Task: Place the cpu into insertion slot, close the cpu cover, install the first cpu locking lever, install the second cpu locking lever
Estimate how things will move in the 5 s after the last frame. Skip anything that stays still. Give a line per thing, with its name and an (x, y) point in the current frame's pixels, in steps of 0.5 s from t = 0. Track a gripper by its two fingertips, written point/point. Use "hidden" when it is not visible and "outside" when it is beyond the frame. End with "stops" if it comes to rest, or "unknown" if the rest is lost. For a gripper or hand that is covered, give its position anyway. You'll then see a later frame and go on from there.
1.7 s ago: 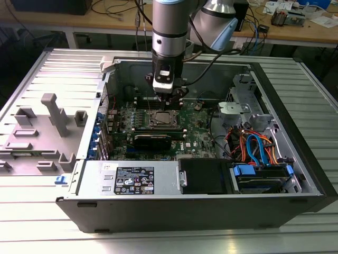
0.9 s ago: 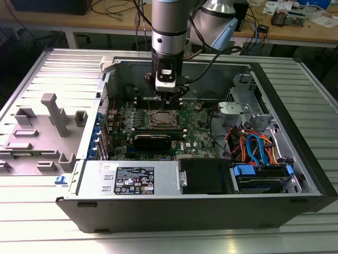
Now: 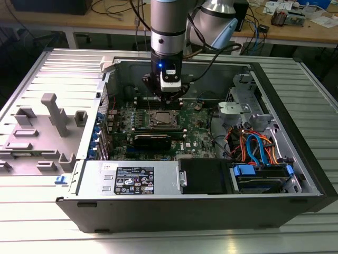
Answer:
gripper: (164, 108)/(164, 108) (164, 108)/(164, 107) (164, 106)/(164, 106) (165, 106)/(164, 106) (163, 106)/(163, 106) (156, 106)/(156, 106) (150, 105)/(150, 105) (146, 105)/(145, 105) stops

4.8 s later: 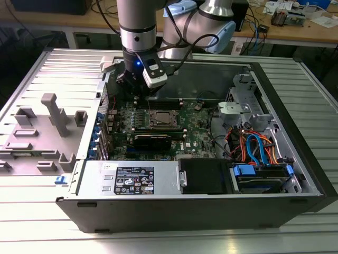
gripper: (143, 105)/(143, 105) (143, 105)/(143, 105) (143, 105)/(143, 105) (143, 104)/(143, 104) (142, 104)/(142, 104) (143, 102)/(142, 102) (142, 100)/(142, 100) (142, 98)/(142, 98) (142, 97)/(142, 97) (144, 97)/(144, 97) (147, 97)/(147, 97)

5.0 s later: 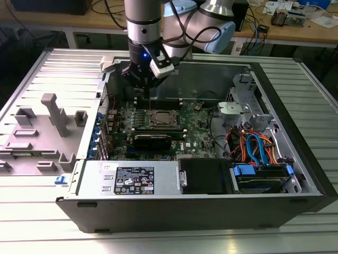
metal cpu locking lever: (150, 104) (156, 105) (160, 105) stops
gripper: (147, 97)/(147, 97) (150, 98)/(149, 98) (151, 99)/(151, 99) (152, 99)/(151, 99) (152, 99)/(151, 99) (152, 99)/(151, 99) (153, 101)/(153, 101) (156, 102)/(155, 102) (157, 103)/(157, 103) (158, 103)/(158, 103) (160, 103)/(160, 103)

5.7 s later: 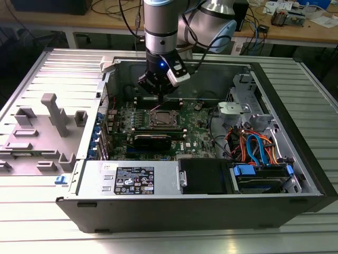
gripper: (161, 103)/(160, 103) (161, 103)/(161, 103) (162, 103)/(162, 103) (163, 104)/(162, 104) (164, 104)/(164, 104) (166, 105)/(165, 105) (167, 105)/(166, 105) (167, 107)/(167, 107) stops

